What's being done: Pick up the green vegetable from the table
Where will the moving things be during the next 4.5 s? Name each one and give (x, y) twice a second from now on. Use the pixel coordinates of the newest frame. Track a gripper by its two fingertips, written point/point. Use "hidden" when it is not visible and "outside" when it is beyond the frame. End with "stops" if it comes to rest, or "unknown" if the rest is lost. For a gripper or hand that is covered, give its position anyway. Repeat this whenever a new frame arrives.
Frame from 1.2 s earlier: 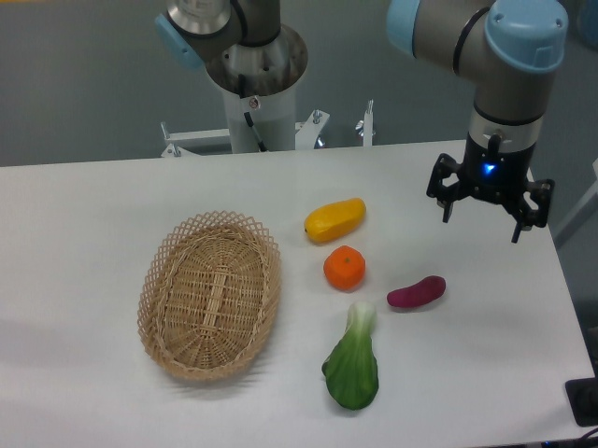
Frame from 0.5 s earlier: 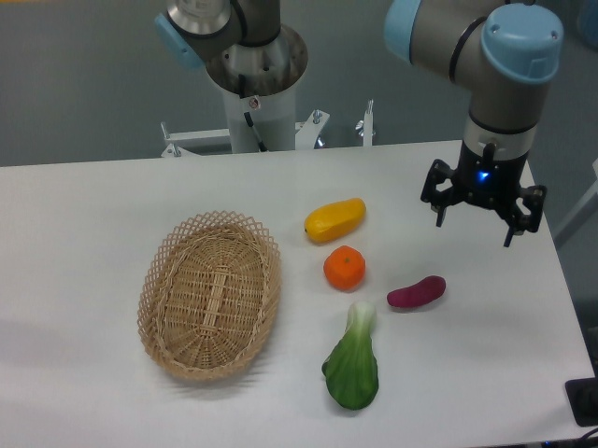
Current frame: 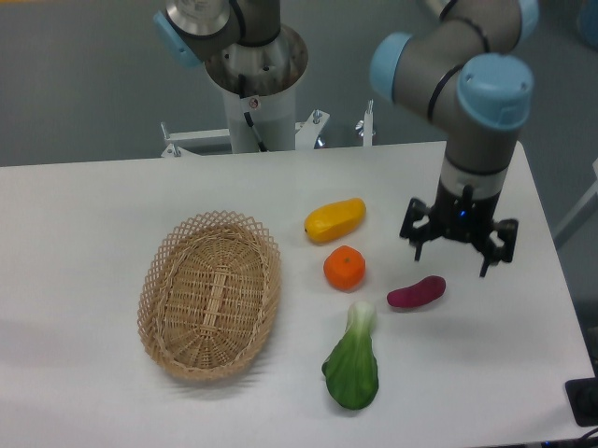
green bok choy: (352, 361) (352, 361) (352, 361) (352, 361) (352, 361) (364, 370) (398, 361) (447, 309) (480, 256) (489, 238)
gripper: (481, 268)/(422, 254) (443, 309)/(389, 294) (393, 316)/(345, 297) (384, 324)/(338, 304) (373, 325)/(347, 314) (375, 327)/(356, 319) (421, 334)/(398, 326) (470, 266)/(446, 257) (513, 204)/(488, 196) (519, 196)/(494, 188)

